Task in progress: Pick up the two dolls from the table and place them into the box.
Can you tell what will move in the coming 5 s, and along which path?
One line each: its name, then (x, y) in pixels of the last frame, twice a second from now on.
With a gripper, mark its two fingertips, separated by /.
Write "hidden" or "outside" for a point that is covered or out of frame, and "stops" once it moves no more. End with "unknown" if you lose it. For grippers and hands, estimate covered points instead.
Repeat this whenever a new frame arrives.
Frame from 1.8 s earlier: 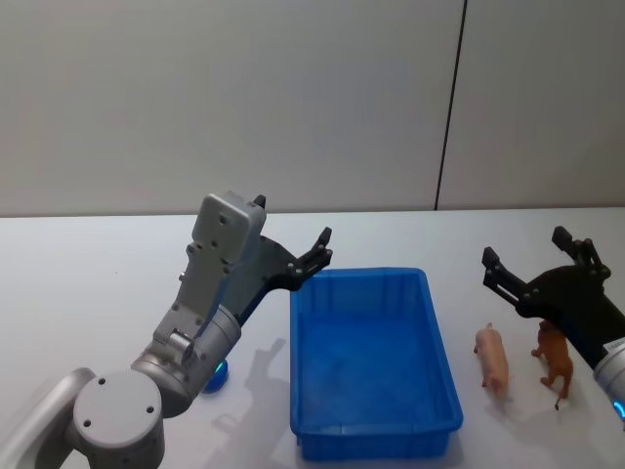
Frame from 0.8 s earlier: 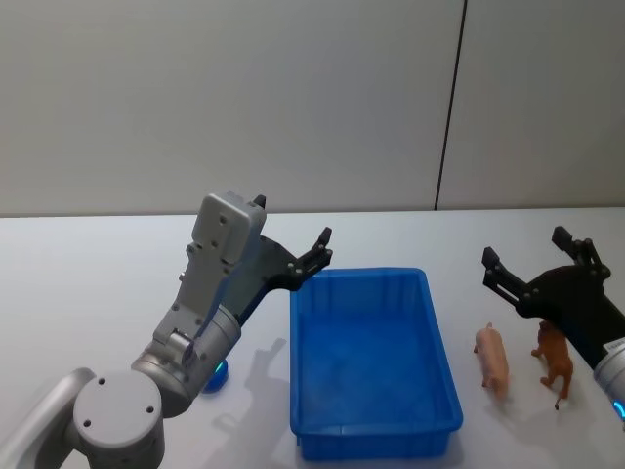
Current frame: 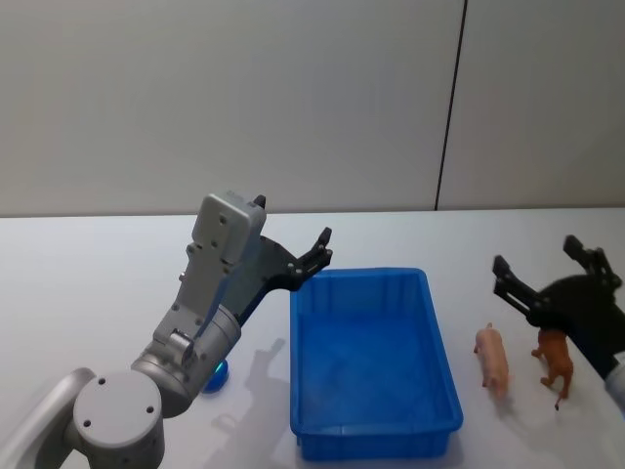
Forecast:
brown toy lion: (554, 353) (554, 353) (554, 353) (554, 353) (552, 352) (546, 348) (540, 344) (525, 324) (504, 292) (483, 259) (431, 259)
robot's right gripper: (499, 266)/(566, 245) (567, 307)/outside (582, 328)/outside (550, 336)/(613, 326) (540, 341)/(603, 333) (519, 349)/(578, 344) (519, 352)/(554, 349) (527, 343)/(545, 342) (518, 299)/(537, 295) (476, 266)/(493, 260) (417, 274)/(432, 266)

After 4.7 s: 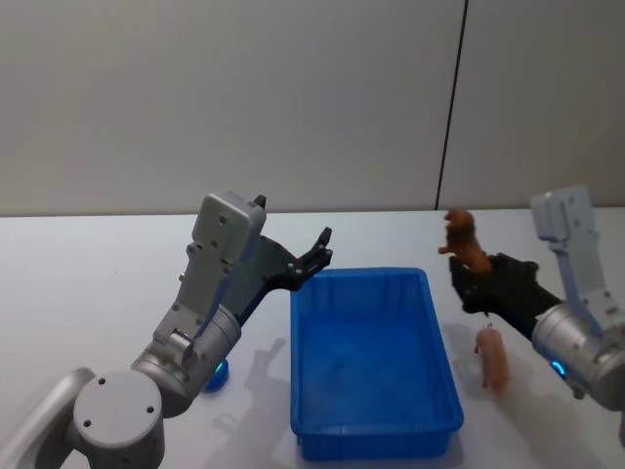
brown toy lion: (469, 252) (405, 276) (347, 336) (336, 356) stops
robot's right gripper: (454, 265)/(471, 258) (396, 284)/(410, 275) (345, 312)/(373, 294) (340, 311)/(381, 283) (395, 273)/(442, 246) (453, 292)/(504, 268) (487, 322)/(545, 299) (502, 336)/(562, 321) (493, 338)/(551, 330) (480, 346)/(537, 337) (461, 354)/(516, 344)

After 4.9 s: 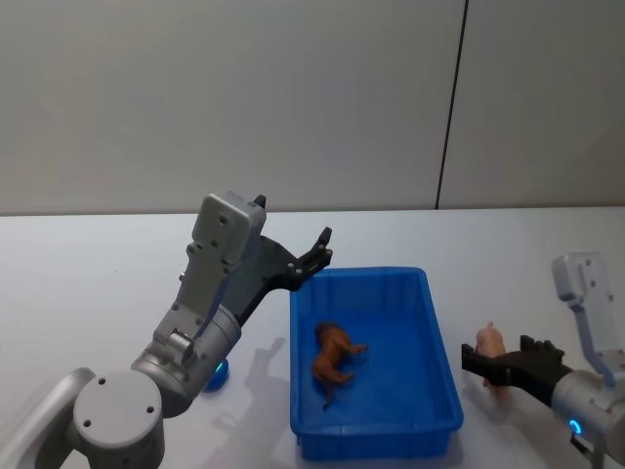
pink toy pig: (492, 360) (492, 357) (487, 353) (484, 344) (480, 313) (447, 280) (405, 289) (365, 319) (359, 326) stops
robot's right gripper: (466, 353)/(520, 343) (451, 358)/(505, 347) (455, 358)/(493, 351) (464, 354)/(484, 350) (464, 315)/(484, 311) (432, 281)/(451, 274) (387, 281)/(407, 269) (339, 303)/(373, 274) (348, 296)/(387, 264) (395, 268)/(439, 239) (456, 239)/(509, 217)

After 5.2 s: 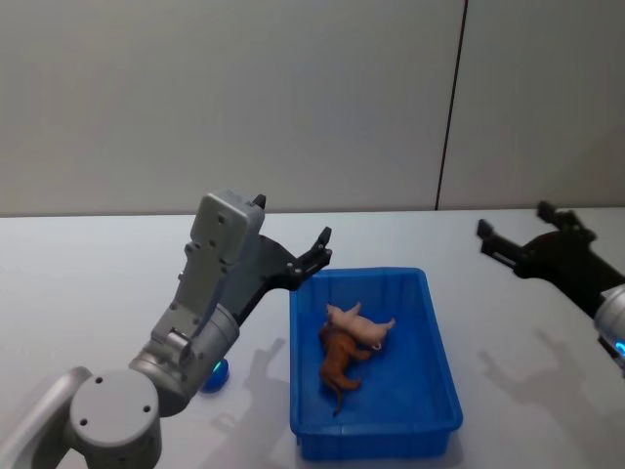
robot's left gripper: (262, 197)/(324, 229) (231, 212)/(293, 243) (193, 266)/(253, 294) (188, 306)/(244, 334) (196, 322)/(248, 350) (191, 336)/(242, 361) (186, 334)/(237, 356) (186, 346)/(237, 368) (181, 350)/(231, 372) (179, 351)/(227, 373) (180, 352)/(224, 373)
robot's right gripper: (482, 229)/(539, 211) (549, 212)/(613, 203) (575, 208)/outside (582, 207)/outside stops

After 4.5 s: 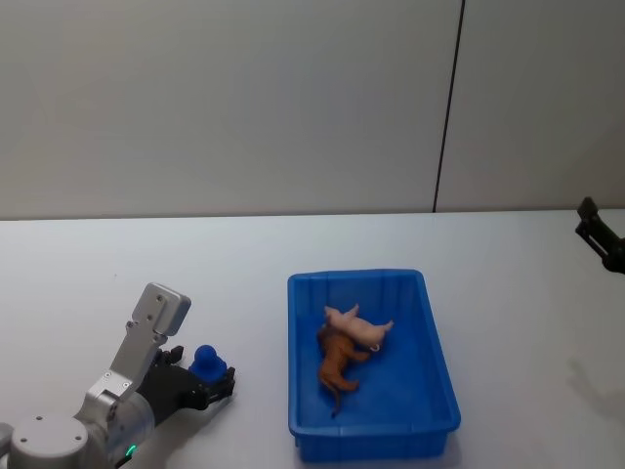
small round blue toy: (209, 368) (204, 364) (199, 361) (193, 357) (195, 346) (211, 312) (244, 293) (280, 294) (316, 295) (318, 350) (318, 350)
robot's left gripper: (179, 351)/(227, 373) (180, 352)/(224, 373) (181, 353)/(221, 372) (180, 343)/(214, 355) (184, 336)/(211, 345) (202, 301)/(224, 309) (248, 265)/(265, 274) (301, 287)/(312, 297) (319, 287)/(330, 297) (317, 274)/(347, 305) (302, 262)/(345, 301)

